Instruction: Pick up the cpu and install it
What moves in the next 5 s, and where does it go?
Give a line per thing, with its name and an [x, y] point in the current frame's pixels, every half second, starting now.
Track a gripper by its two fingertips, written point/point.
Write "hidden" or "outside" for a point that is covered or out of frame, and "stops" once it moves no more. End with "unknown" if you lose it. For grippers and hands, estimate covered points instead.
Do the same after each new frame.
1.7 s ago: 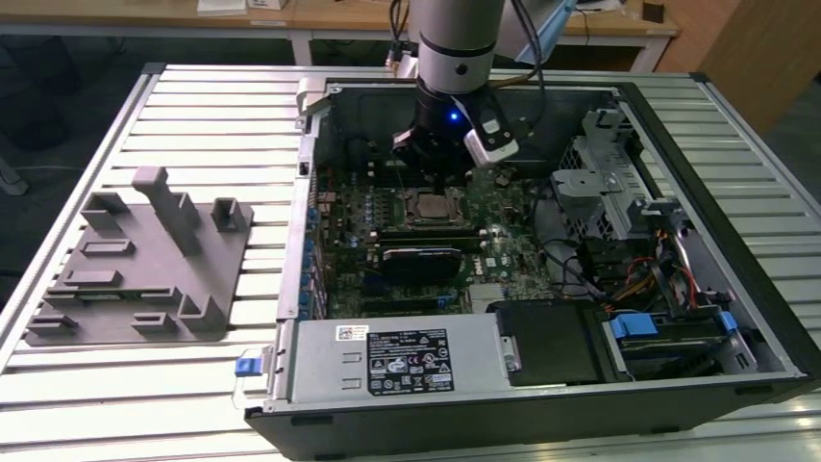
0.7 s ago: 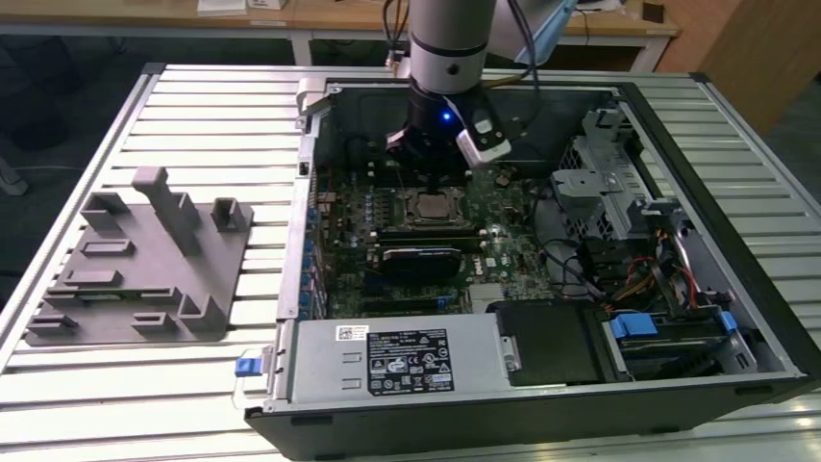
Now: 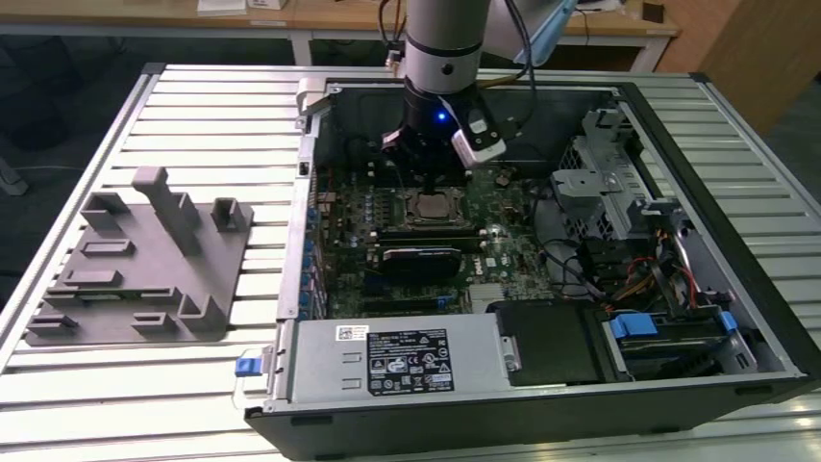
gripper: [428, 191]/[427, 191] [425, 191]/[425, 191] [423, 191]/[422, 191] [421, 191]/[421, 191] [420, 191]/[420, 191] [417, 191]/[417, 191] [414, 191]/[414, 191] [412, 191]/[411, 191] [408, 191]/[407, 191] [402, 191]/[402, 191] [397, 191]/[397, 191]

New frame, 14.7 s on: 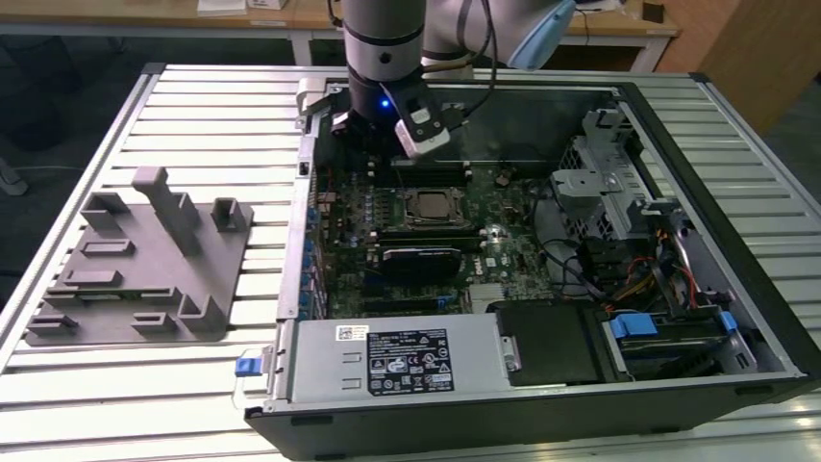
CPU socket metal lever: [399, 177] [399, 177] [400, 177] [401, 176] [403, 176] [404, 175] [407, 174] [414, 174] [421, 176] stops
gripper: [385, 169]/[385, 169] [385, 167]/[384, 167] [385, 164]/[384, 164] [385, 164]/[384, 164] [387, 164]/[387, 164] [393, 164]/[393, 164] [400, 164]/[399, 164] [407, 164]/[406, 164] [408, 164]/[407, 164] [409, 164]/[409, 164] [415, 164]/[414, 164]

